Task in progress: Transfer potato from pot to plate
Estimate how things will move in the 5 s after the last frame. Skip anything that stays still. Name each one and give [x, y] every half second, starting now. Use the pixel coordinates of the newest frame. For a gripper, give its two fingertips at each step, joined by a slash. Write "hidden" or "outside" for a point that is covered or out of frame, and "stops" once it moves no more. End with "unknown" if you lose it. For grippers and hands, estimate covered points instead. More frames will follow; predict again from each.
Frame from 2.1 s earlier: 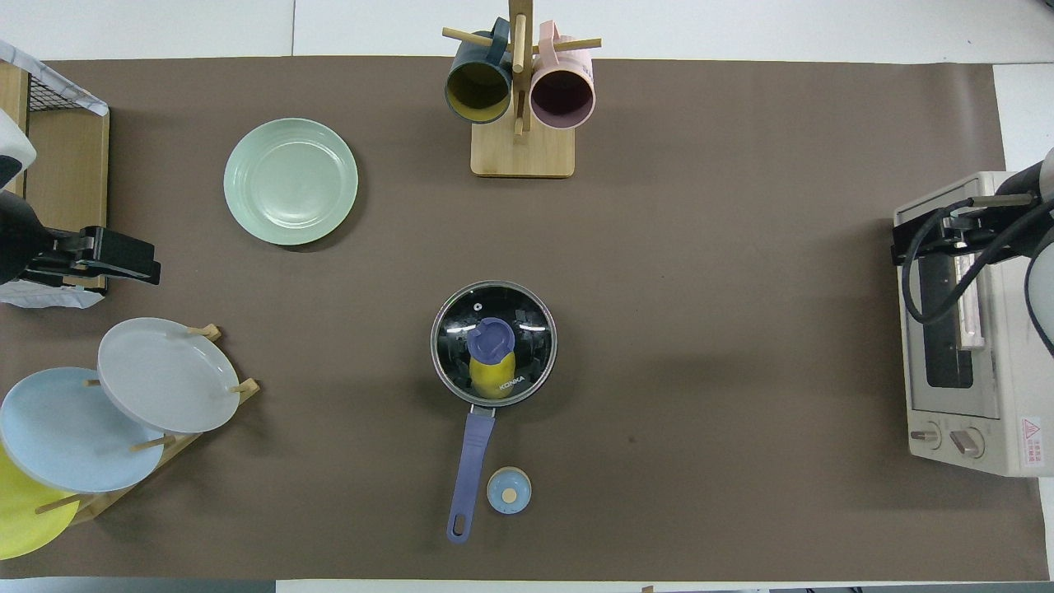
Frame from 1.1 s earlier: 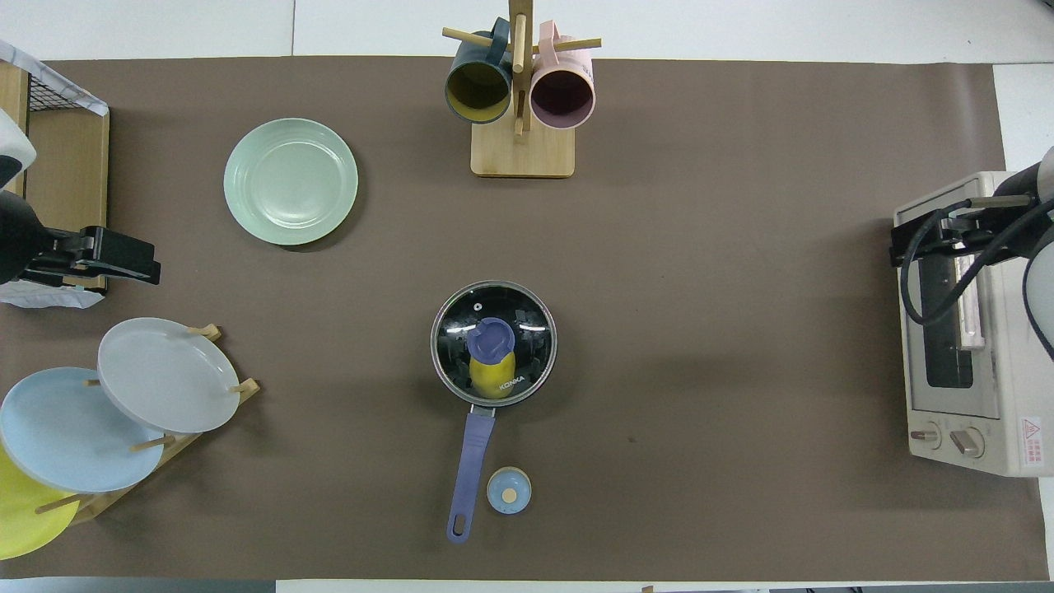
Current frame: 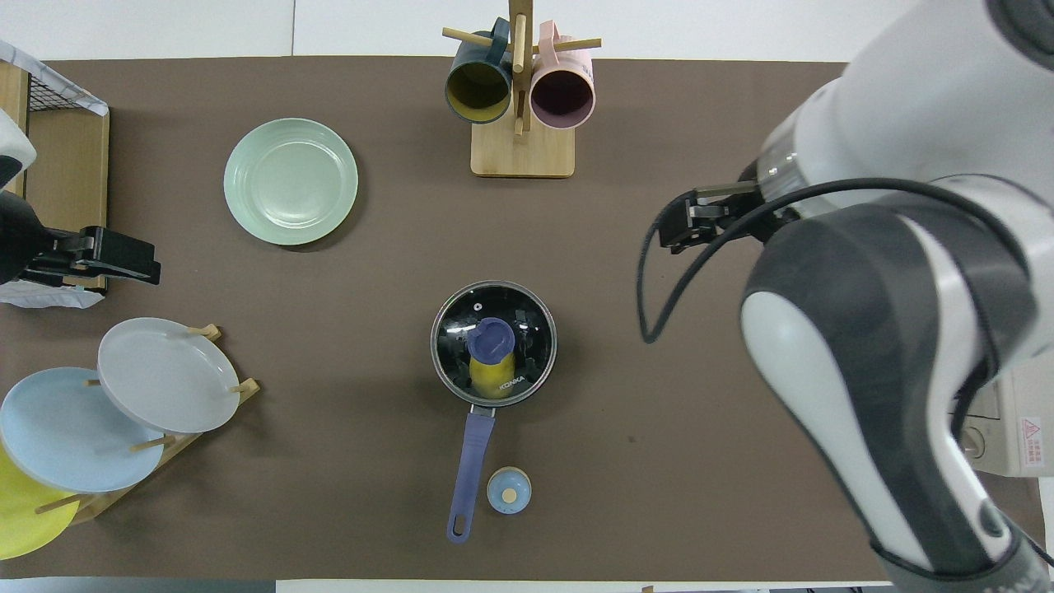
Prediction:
glass lid with blue knob: [494, 343] [494, 343] [494, 343] [494, 343] [494, 341] [503, 328] [629, 256] [739, 253] [766, 284] [771, 292] [771, 292]
robot's left gripper: [148, 272]/[56, 274] [148, 272]/[56, 274] [148, 272]/[56, 274] [148, 272]/[56, 274] [148, 272]/[56, 274] [148, 272]/[56, 274] [152, 273]/[59, 274] [154, 278]/[60, 279] [316, 313]/[229, 313] [490, 354]/[420, 350] [515, 350]/[453, 346]
robot's right gripper: [717, 243]/[633, 250] [541, 287]/[464, 292] [524, 320]/[456, 330] [525, 327]/[460, 339] [513, 329]/[469, 337] [530, 307]/[484, 317] [667, 230]/[621, 243] [776, 236]/[736, 252] [792, 265]/[755, 282] [816, 255]/[760, 280] [899, 234]/[823, 252]

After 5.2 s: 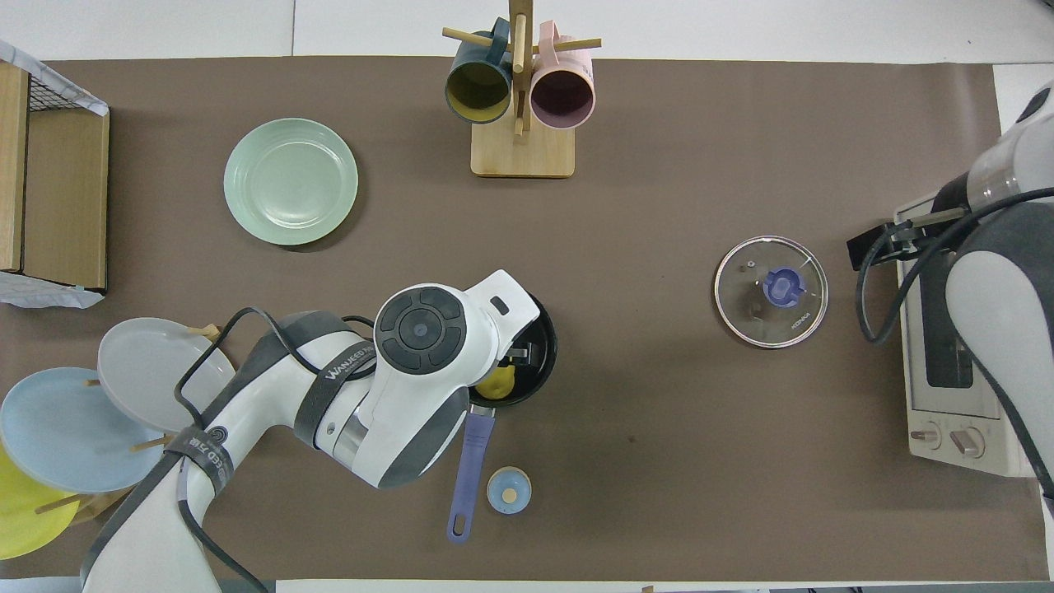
yellow potato: [492, 366] [492, 366] hidden hidden hidden hidden hidden [470, 342] [365, 270] [256, 196] [277, 185]
robot's left gripper: [513, 354]/[451, 350] [508, 358]/[447, 359] [524, 374]/[465, 374] [527, 375]/[467, 375] [529, 370]/[470, 370] [526, 365]/[487, 365] [514, 363]/[475, 364] [489, 333]/[447, 337] [375, 242]/[330, 253] [271, 181]/[229, 190] [302, 180]/[265, 186]
robot's right gripper: [936, 240]/[854, 257] [971, 268]/[889, 278] [981, 274]/[896, 282] [988, 265]/[902, 272] [998, 271]/[912, 276] [1006, 271]/[918, 275] stops

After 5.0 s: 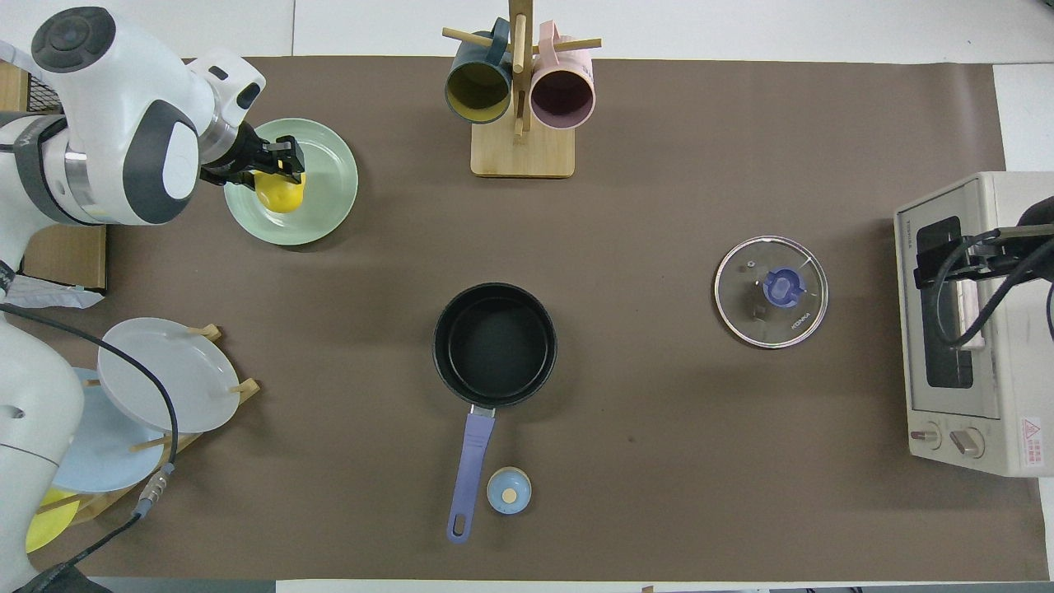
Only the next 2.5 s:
robot's left gripper: [303, 181]/[266, 186] [308, 187]/[266, 194] [278, 161]/[214, 171] [163, 195]/[74, 209] [173, 272]/[85, 286] [158, 250]/[69, 265]

